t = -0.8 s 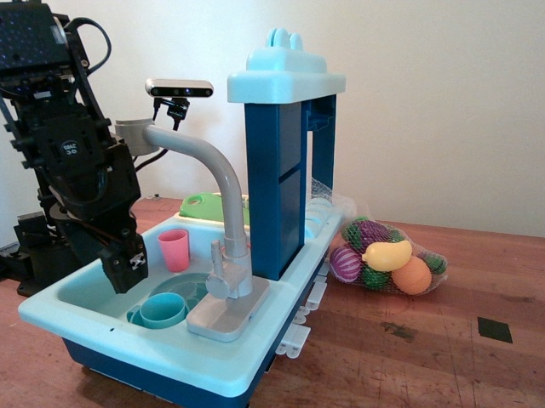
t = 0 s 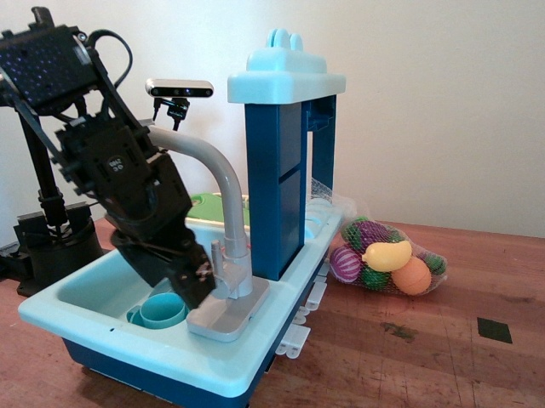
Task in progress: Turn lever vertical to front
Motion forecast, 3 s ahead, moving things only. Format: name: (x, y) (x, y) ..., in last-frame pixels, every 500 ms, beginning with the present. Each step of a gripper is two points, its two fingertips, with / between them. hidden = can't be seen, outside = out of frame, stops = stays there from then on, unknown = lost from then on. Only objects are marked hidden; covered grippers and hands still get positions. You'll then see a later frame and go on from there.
black robot gripper: (193, 309)/(153, 286) (232, 311)/(192, 302) (250, 300)/(209, 291) (235, 296)/(197, 281) (216, 303)/(181, 286) (207, 308)/(171, 294) (202, 312)/(166, 299)

